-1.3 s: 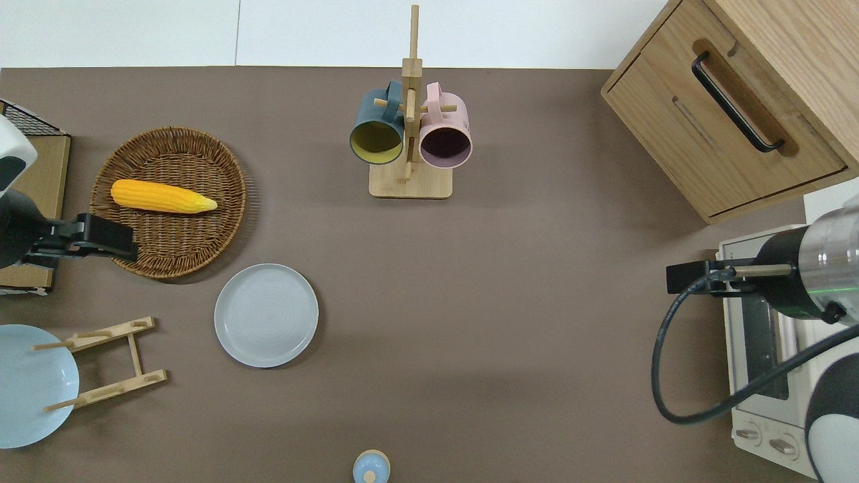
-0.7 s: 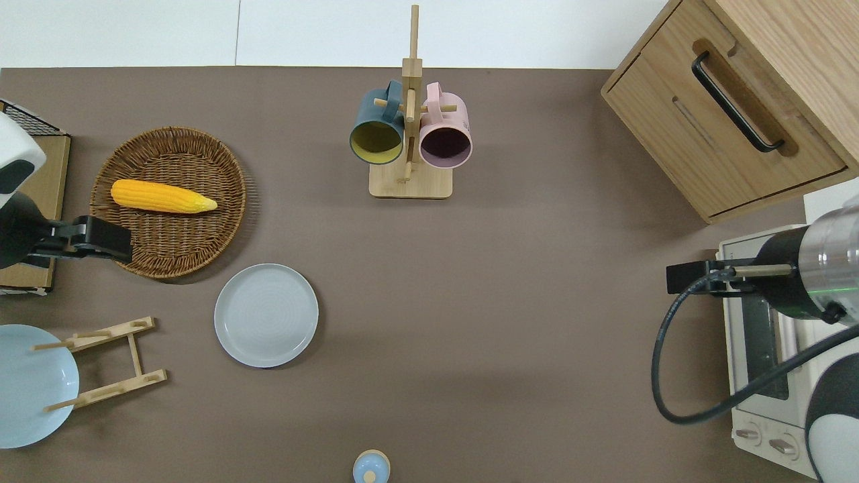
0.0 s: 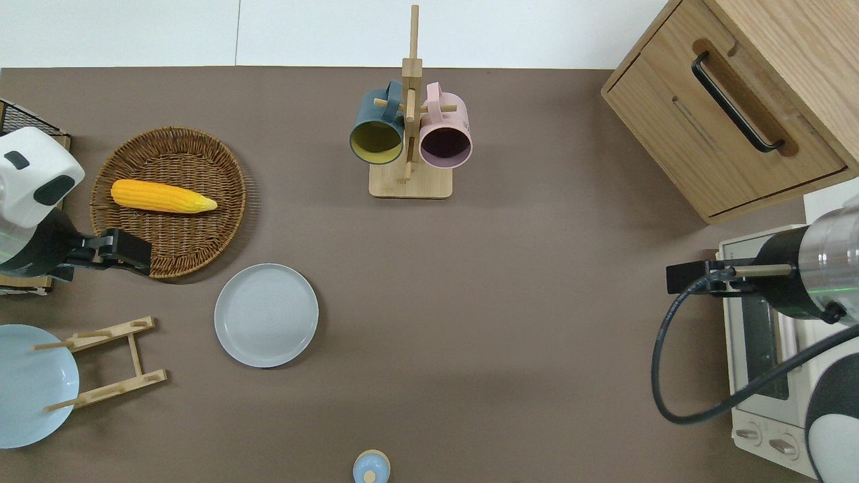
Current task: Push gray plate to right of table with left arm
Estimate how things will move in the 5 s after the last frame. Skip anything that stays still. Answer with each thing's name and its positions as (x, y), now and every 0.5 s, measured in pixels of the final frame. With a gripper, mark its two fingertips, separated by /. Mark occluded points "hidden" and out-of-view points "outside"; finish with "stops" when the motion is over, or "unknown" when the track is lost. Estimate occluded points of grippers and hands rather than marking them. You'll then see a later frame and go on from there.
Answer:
gray plate: (266, 315) (266, 315) (266, 315) (266, 315) (266, 315) (267, 319) (268, 319) (275, 319) (317, 325) (360, 330) (402, 335)
robot's left gripper: (166, 270)/(100, 276) (198, 299)/(141, 306) (212, 318)/(159, 327) (235, 338)/(188, 347) (239, 333)/(206, 340) (226, 334)/(221, 335) (225, 333)/(223, 333) (242, 333)/(240, 334) (278, 338)/(276, 339) (323, 351)/(322, 351) (369, 357)/(367, 357)

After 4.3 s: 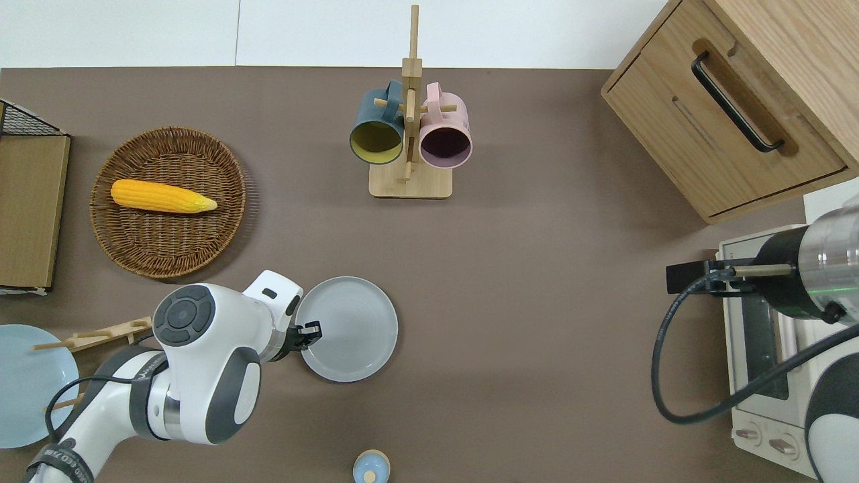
gray plate: (346, 329) (388, 334) (430, 339) (466, 341) (484, 341) (501, 337) stops
robot's left gripper: (306, 346)/(304, 346) (354, 356)/(353, 356) (388, 359)/(386, 360) (430, 366)/(428, 366) (453, 366)/(452, 366) (466, 362)/(461, 366) (467, 346)/(432, 372) (412, 332)/(366, 359) (304, 299)/(250, 317) (234, 269)/(170, 272) (178, 254)/(108, 251)

